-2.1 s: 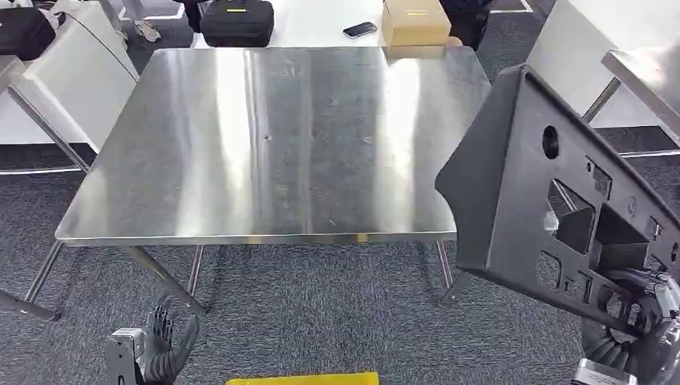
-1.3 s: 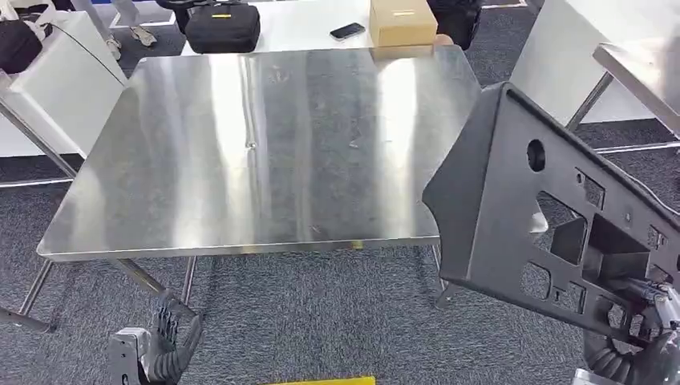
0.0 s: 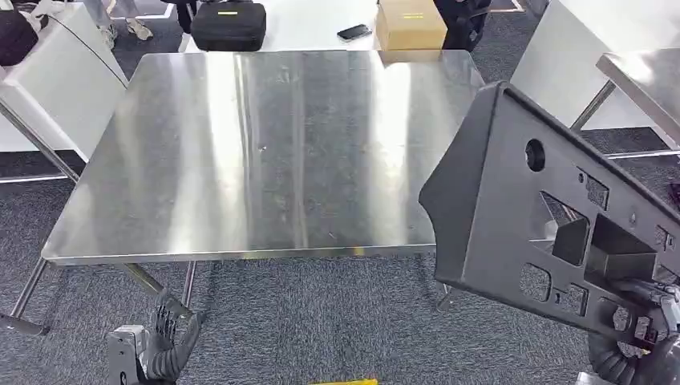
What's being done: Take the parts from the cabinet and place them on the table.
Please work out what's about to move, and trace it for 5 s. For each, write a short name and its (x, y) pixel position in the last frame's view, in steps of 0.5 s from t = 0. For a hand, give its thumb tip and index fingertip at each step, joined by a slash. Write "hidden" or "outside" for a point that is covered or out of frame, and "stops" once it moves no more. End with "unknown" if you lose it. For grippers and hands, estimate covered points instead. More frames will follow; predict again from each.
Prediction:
black plastic license plate holder: (576, 227) (578, 229) (574, 233) (561, 233) (511, 215) (461, 198) (410, 190) (418, 197) (477, 201) (470, 197) (463, 194)
left robot hand: (195, 316)/(167, 289) (200, 316)/(174, 292) (199, 321)/(176, 298) (203, 324)/(181, 302) (222, 317)/(202, 299) (242, 310)/(222, 296) (258, 302)/(238, 293) (255, 298)/(235, 294) (227, 295)/(203, 295) (148, 283)/(113, 290) (70, 270)/(23, 285)
right robot hand: (603, 304)/(613, 283) (605, 308)/(618, 287) (604, 311)/(618, 289) (592, 306)/(605, 283) (536, 270)/(543, 246) (480, 234)/(480, 208) (428, 214)/(424, 188) (430, 216)/(431, 193) (474, 217)/(484, 196) (469, 214)/(477, 193) (463, 211)/(471, 189)

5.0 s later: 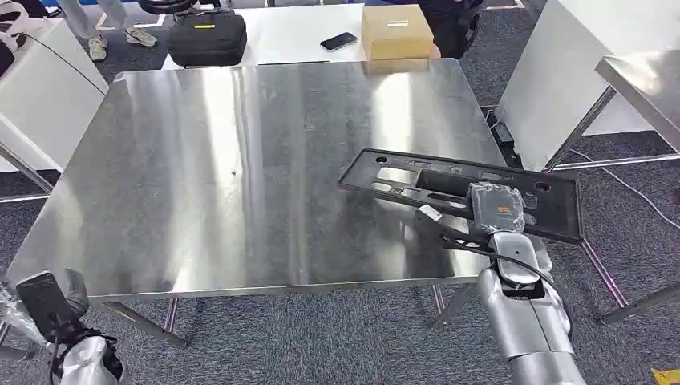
black plastic license plate holder: (463, 194) (446, 182) (438, 182) (409, 180) (366, 196) (356, 208) (356, 218) (356, 226) (361, 230) (363, 226) (360, 208)
left robot hand: (70, 270)/(23, 285) (42, 282)/(9, 288) (41, 268)/(4, 279) (53, 253)/(8, 268) (60, 239)/(10, 247) (47, 246)/(7, 252) (29, 258)/(3, 265) (15, 268)/(0, 274) outside outside outside
right robot hand: (463, 211)/(471, 189) (451, 200)/(456, 177) (443, 199)/(447, 177) (417, 199)/(424, 176) (381, 207)/(392, 150) (416, 180)/(442, 113) (470, 144)/(511, 76) (512, 115)/(567, 46) outside outside outside

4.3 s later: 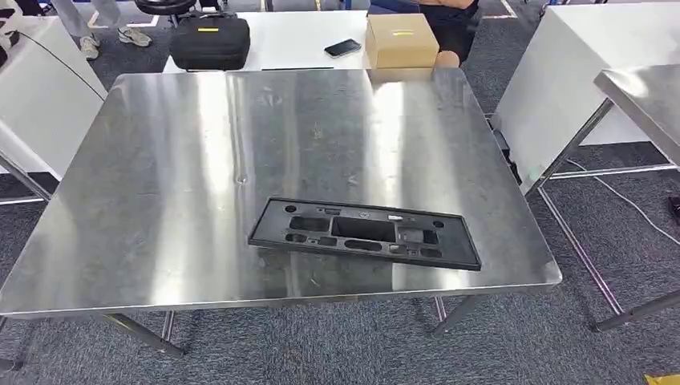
black plastic license plate holder: (364, 233) (361, 215) (358, 197) (355, 179) (369, 153) (371, 131) (370, 112) (368, 98) (369, 84) (371, 67) (369, 54)

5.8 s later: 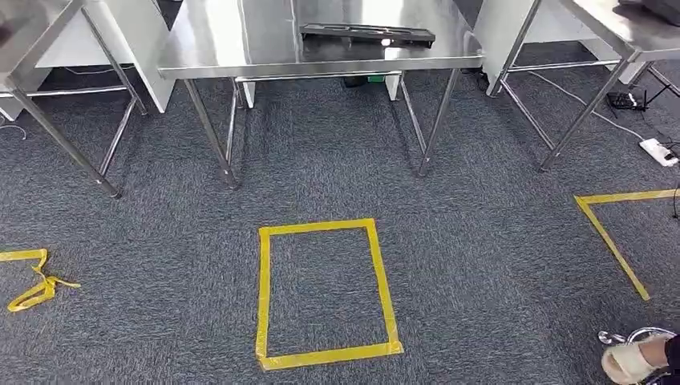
black plastic license plate holder: (368, 34) (362, 25) (356, 16) hidden hidden hidden hidden hidden hidden hidden hidden
human hand on the left: outside outside (634, 160)/(641, 167) (600, 140)/(606, 147) (543, 108)/(548, 114) (485, 84)/(491, 90) (422, 69)/(427, 74) (368, 61)/(373, 67) (309, 62)/(314, 68) (249, 66)/(255, 71) (187, 75)/(194, 79)
human hand on the right: outside outside outside outside outside (665, 171)/(676, 172) (590, 132)/(599, 134) (528, 104)/(535, 104) (467, 88)/(473, 88) (405, 74)/(412, 73) (343, 71)/(349, 71)

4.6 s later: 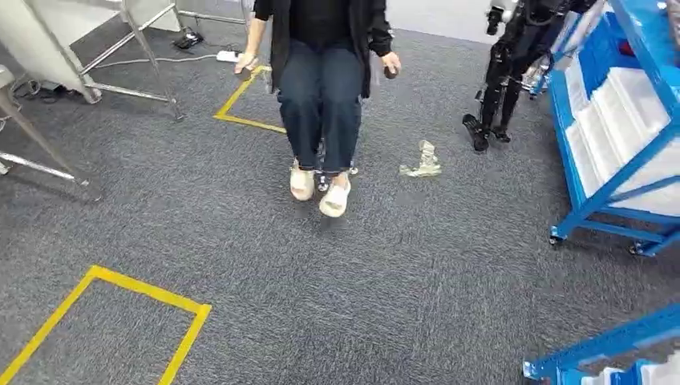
human hand on the left: (236, 70)/(242, 74) (174, 77)/(182, 80) (108, 93)/(116, 97) (28, 121)/(39, 122) outside outside outside outside outside outside outside
human hand on the right: (393, 72)/(400, 71) (330, 71)/(337, 71) (272, 75)/(278, 75) (209, 84)/(217, 83) (156, 97)/(163, 96) (86, 126)/(96, 124) (28, 147)/(38, 145) outside outside outside outside

